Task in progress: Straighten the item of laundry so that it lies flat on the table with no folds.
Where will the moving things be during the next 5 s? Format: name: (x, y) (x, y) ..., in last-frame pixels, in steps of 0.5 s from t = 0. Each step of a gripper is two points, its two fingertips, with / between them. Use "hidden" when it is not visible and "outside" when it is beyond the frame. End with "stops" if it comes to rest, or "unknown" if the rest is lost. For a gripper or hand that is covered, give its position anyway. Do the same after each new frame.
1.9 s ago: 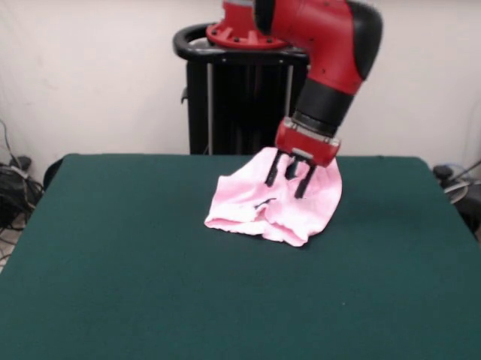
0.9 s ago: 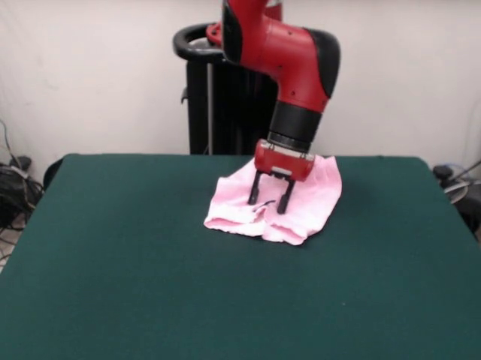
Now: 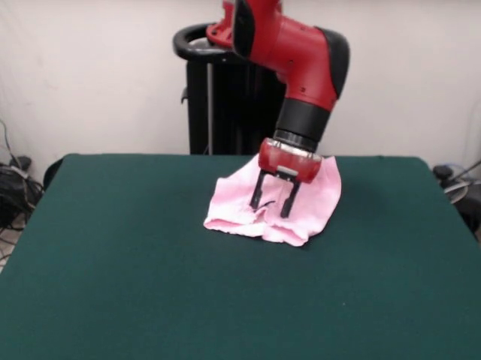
gripper: (280, 214)/(259, 207) (281, 220)/(259, 212) (263, 219)/(243, 211) (258, 207)/(238, 201) (262, 210)/(241, 205) (275, 209)/(254, 204) (277, 193)/(254, 188) (279, 202)/(258, 198) (285, 204)/(265, 203) (285, 205)/(266, 202) (285, 210)/(267, 204)

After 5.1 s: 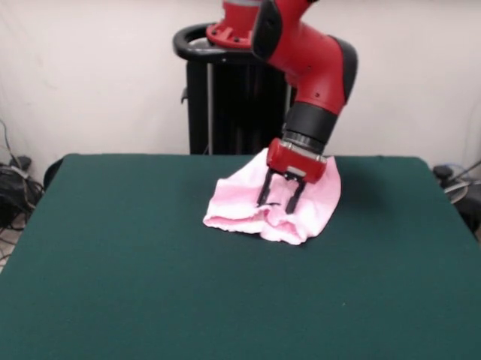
pink pants: (280, 197) (279, 198) (277, 200) (270, 208) (263, 227) (262, 239) (261, 245) (261, 242) (260, 237) stops
gripper: (285, 212)/(266, 205) (283, 213)/(265, 206) (280, 215)/(262, 208) (274, 223)/(255, 217) (263, 248)/(242, 241) (262, 265)/(239, 257) (263, 276)/(240, 269) (253, 255)/(230, 247) (255, 232)/(232, 225) (281, 256)/(256, 251) (312, 268)/(288, 264)

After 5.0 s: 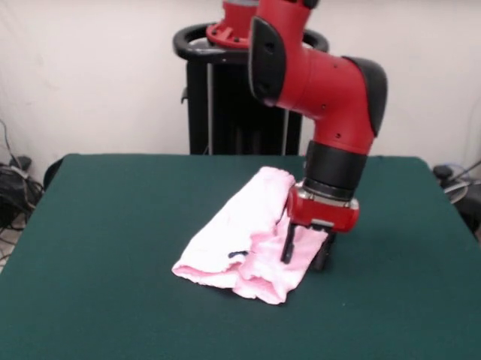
pink pants: (259, 238) (259, 239) (259, 239) (259, 239) (259, 239) (259, 239) (260, 239) (260, 239) (260, 239) (261, 240) (272, 248)
gripper: (311, 268)/(288, 264) (315, 264)/(293, 259) (314, 273)/(292, 267) (314, 274)/(291, 269) (317, 275)/(293, 271) (320, 277)/(296, 272) (325, 278)/(301, 272) (327, 279)/(303, 273) (329, 281)/(305, 276) (331, 283)/(306, 279) (339, 289)/(313, 285)

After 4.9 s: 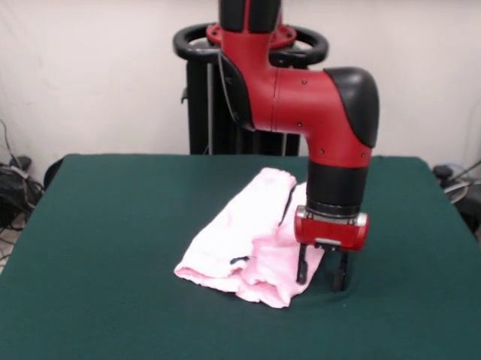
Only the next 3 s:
pink pants: (262, 241) (297, 266) (359, 289) (364, 288) stops
gripper: (337, 288)/(311, 284) (422, 316)/(392, 315) outside/(473, 310) outside/(463, 288) (443, 271)/(414, 269) (429, 257)/(398, 254) (370, 233)/(343, 229)

